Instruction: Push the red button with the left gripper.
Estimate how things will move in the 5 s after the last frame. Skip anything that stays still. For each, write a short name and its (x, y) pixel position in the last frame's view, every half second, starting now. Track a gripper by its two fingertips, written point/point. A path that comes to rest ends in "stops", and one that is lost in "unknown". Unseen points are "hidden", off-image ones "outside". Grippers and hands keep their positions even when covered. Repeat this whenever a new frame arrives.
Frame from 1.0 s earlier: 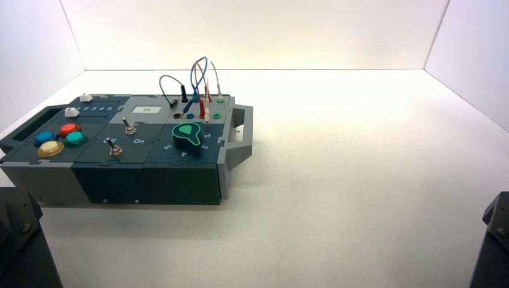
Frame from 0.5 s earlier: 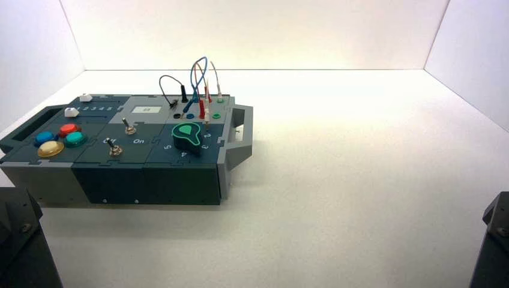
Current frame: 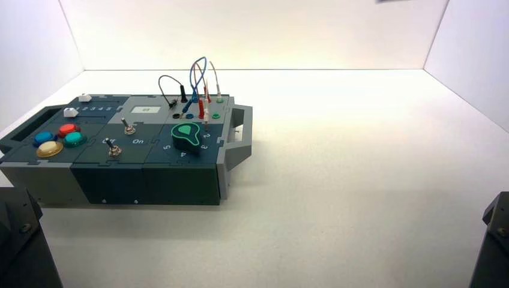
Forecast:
grey and dark teal control box: (131, 146) (131, 146) (131, 146) (131, 146) (131, 146) (131, 146) (132, 146) (136, 146) (150, 143) (168, 139) (194, 138)
round red button: (69, 129) (69, 129) (69, 129) (69, 129) (69, 129) (69, 129) (70, 129) (75, 127) (90, 119) (111, 108) (138, 103)
robot's right gripper: outside (298, 25)/(298, 25) (238, 66)/(239, 66) (227, 104)/(227, 104) (238, 123)/(238, 123) (233, 127)/(234, 127) (243, 121)/(243, 121) (246, 125)/(246, 125) (250, 129)/(250, 129) (263, 134)/(263, 134) (285, 132)/(285, 132)

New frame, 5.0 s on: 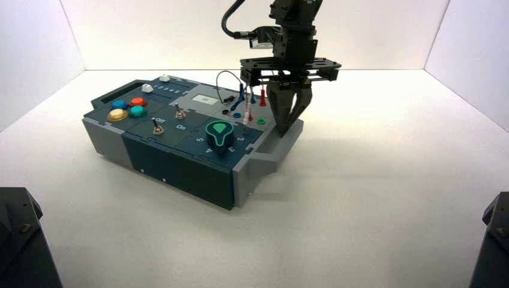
grey and dark teal control box: (194, 138) (208, 141) (219, 143) (227, 144) stops
round red button: (138, 103) (151, 103) (160, 103) (168, 103) stops
robot's left gripper: outside outside outside outside outside outside (115, 3)/(115, 3) (145, 52)/(145, 52) (160, 69)/(160, 69) (166, 84)/(166, 84) (168, 94)/(169, 94)
robot's right gripper: (285, 132)/(285, 132) (297, 135)/(297, 135) (324, 137)/(324, 137) (328, 127)/(329, 127) (321, 38)/(322, 38) outside outside outside outside outside outside

